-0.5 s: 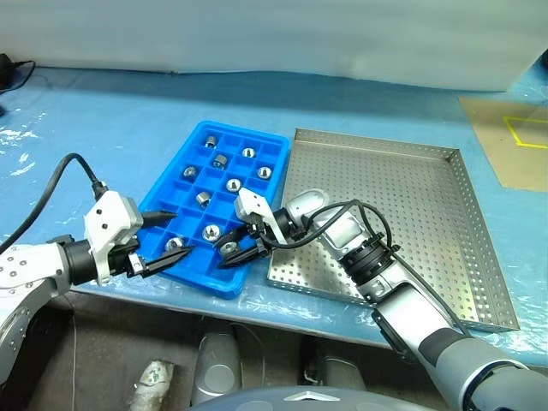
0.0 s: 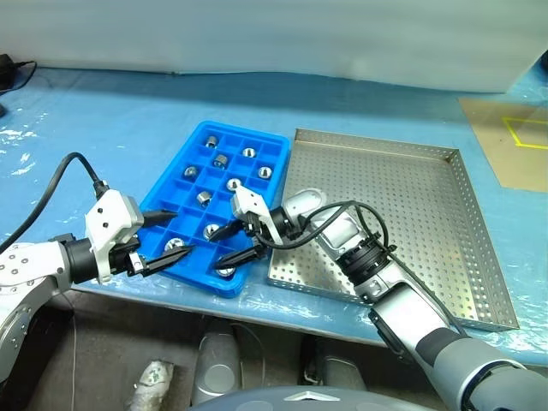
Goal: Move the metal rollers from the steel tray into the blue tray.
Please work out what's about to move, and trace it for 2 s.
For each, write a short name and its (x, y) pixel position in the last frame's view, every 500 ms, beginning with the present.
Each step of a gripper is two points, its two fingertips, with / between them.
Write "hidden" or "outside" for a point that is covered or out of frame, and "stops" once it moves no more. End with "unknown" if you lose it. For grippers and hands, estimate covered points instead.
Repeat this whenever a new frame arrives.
metal roller: (225, 269) (227, 259) (214, 266) (202, 271) (204, 271)
left gripper: (178, 214)/(195, 246) (192, 200)/(209, 232) (247, 186)/(258, 212) (277, 181)/(286, 207) (273, 179)/(283, 205)
right gripper: (207, 239)/(213, 266) (231, 202)/(233, 229) (319, 178)/(305, 194) (357, 188)/(339, 202) (352, 182)/(334, 196)

